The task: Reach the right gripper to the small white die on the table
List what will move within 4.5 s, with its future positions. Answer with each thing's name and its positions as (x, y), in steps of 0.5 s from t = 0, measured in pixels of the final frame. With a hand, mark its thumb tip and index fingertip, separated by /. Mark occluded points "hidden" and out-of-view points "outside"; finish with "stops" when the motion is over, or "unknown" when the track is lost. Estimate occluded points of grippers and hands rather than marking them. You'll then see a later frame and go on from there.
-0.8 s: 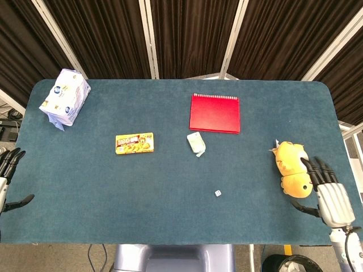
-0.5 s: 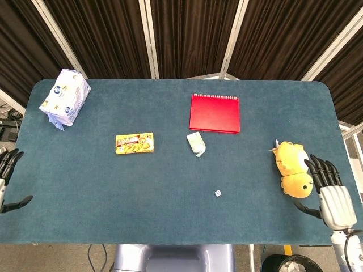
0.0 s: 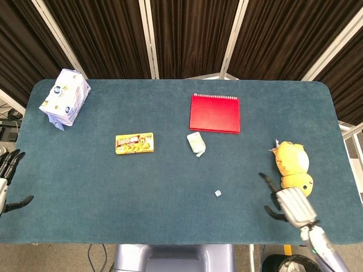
right robot hand: (265, 206)/(259, 173) (246, 218)/(231, 191) (240, 218)/(226, 193) (236, 218)/(221, 194) (234, 217)/(220, 194) (231, 215)/(217, 193) (232, 217)/(218, 195) (236, 223)/(222, 201) (244, 221)/(231, 195) (252, 214)/(242, 181)

